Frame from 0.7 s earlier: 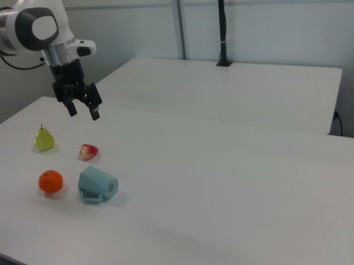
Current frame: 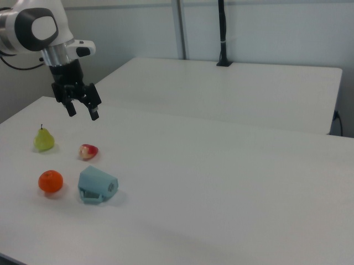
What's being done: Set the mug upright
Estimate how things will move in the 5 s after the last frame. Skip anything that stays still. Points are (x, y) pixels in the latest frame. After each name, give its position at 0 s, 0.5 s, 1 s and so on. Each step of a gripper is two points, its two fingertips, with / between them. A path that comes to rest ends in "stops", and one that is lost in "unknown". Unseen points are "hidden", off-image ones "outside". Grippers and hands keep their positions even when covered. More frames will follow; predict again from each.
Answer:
light blue mug: (98, 185) (98, 185) (98, 185) (98, 185) (98, 185) (96, 184) (94, 184) (91, 173) (88, 159) (96, 162) (103, 166)
black robot gripper: (72, 115)/(95, 119) (72, 131)/(90, 129) (71, 147)/(85, 139) (71, 163)/(81, 150) (80, 177)/(86, 164) (87, 179)/(92, 170) (94, 179)/(97, 176) (95, 170)/(98, 169) (94, 158)/(97, 157) (103, 162)/(106, 162) (110, 163)/(115, 165)

